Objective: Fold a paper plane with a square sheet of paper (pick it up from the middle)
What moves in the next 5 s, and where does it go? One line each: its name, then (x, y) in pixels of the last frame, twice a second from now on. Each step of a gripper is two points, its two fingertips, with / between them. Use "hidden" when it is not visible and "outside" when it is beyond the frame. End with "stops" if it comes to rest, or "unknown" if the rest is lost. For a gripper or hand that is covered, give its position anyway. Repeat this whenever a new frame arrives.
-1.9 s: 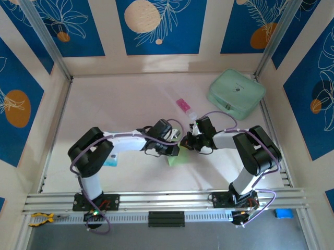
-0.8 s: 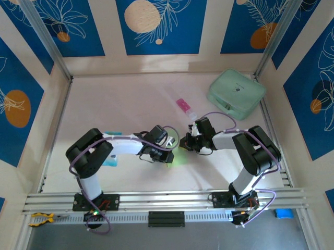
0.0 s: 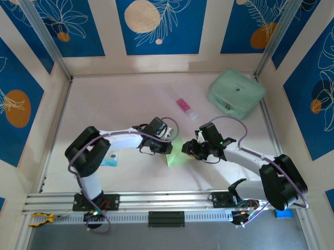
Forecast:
light green folded paper: (176, 149) (176, 149) (176, 149) (176, 149) (176, 149) (176, 149) (176, 148) (184, 147) (193, 145) (198, 141) (185, 145)
robot's left gripper: (170, 151)/(171, 151) (169, 153)/(170, 153) (170, 153)/(170, 153) (170, 153)/(170, 153) (170, 153)/(170, 153) (170, 153)/(170, 153) (167, 151)/(172, 151) (161, 138)/(167, 139) (146, 143)/(155, 144) (136, 144)/(145, 143) (120, 144)/(130, 140)
robot's right gripper: (183, 151)/(188, 154) (182, 159)/(188, 162) (179, 154)/(185, 158) (179, 148)/(185, 152) (179, 145)/(184, 148) (180, 145)/(183, 147) (181, 145)/(181, 145) (187, 141)/(188, 141) (196, 141)/(197, 141) (201, 134)/(202, 134) (182, 140)/(183, 140)

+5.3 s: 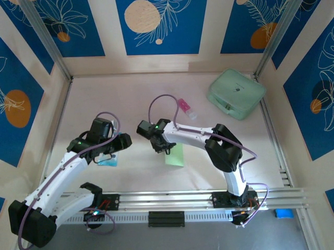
robot's left gripper: (118, 145)/(129, 141) (131, 143)/(138, 140) (149, 145)/(156, 142) (157, 146)/(164, 143) (160, 147)/(167, 144) (162, 149)/(169, 146) (165, 150)/(170, 148) (167, 149)/(168, 148) (167, 147)/(167, 146) stops
robot's right gripper: (165, 145)/(169, 144) (174, 138)/(179, 139) (182, 148)/(184, 149) (183, 145)/(184, 145) (181, 146)/(181, 146) (181, 149)/(181, 150) (181, 149)/(181, 150) (181, 149)/(182, 150) (180, 144)/(186, 146) (171, 161)/(180, 153) (167, 166)/(173, 156)

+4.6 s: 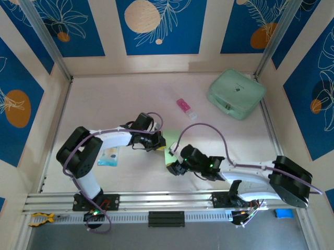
light green folded paper: (173, 148) (173, 149) (173, 149) (173, 149) (173, 149) (173, 149) (172, 148) (171, 148) (168, 152) stops
robot's left gripper: (165, 146)/(166, 146) (164, 147)/(165, 147) (164, 147)/(165, 147) (165, 147)/(165, 146) (165, 146)/(166, 146) (165, 146)/(166, 146) (160, 147)/(166, 144) (154, 138)/(159, 136) (164, 137)/(166, 136) (166, 142)/(166, 142) (166, 142)/(166, 142)
robot's right gripper: (169, 164)/(177, 155) (167, 165)/(174, 155) (168, 168)/(174, 157) (168, 165)/(173, 156) (168, 161)/(172, 155) (169, 160)/(171, 157) (170, 158)/(171, 158) (168, 156)/(169, 156) (164, 158)/(164, 158) (165, 160)/(165, 160) (170, 158)/(170, 158)

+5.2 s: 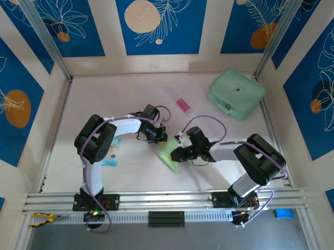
robot's left gripper: (166, 142)/(166, 142) (166, 142)/(166, 142) (166, 142)/(166, 142) (165, 142)/(166, 142) (165, 142)/(166, 142) (165, 142)/(166, 142) (165, 142)/(166, 142) (165, 142)/(166, 142) (162, 136)/(166, 135) (161, 154)/(161, 153) (167, 154)/(167, 154)

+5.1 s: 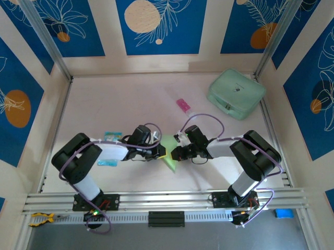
robot's right gripper: (172, 156)/(172, 156) (172, 156)/(172, 156) (171, 155)/(174, 154) (174, 152)/(179, 151) (173, 152)/(179, 150) (173, 154)/(173, 154) (166, 162)/(166, 162) (168, 166)/(168, 166) (172, 169)/(172, 169) (174, 171)/(174, 171) (170, 165)/(171, 165)

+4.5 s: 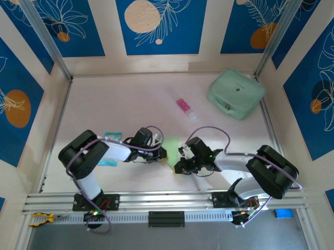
robot's left gripper: (167, 157)/(168, 157) (168, 157)/(168, 157) (169, 154)/(170, 153) (169, 160)/(169, 160) (161, 154)/(162, 153) (157, 149)/(159, 148) (165, 157)/(166, 157) stops
robot's right gripper: (174, 172)/(175, 172) (170, 165)/(170, 165) (172, 167)/(173, 167) (172, 167)/(173, 167) (172, 167)/(173, 167) (172, 167)/(173, 167) (174, 167)/(174, 167) (171, 164)/(171, 164) (175, 171)/(176, 171) (177, 175)/(177, 175) (176, 164)/(177, 164)

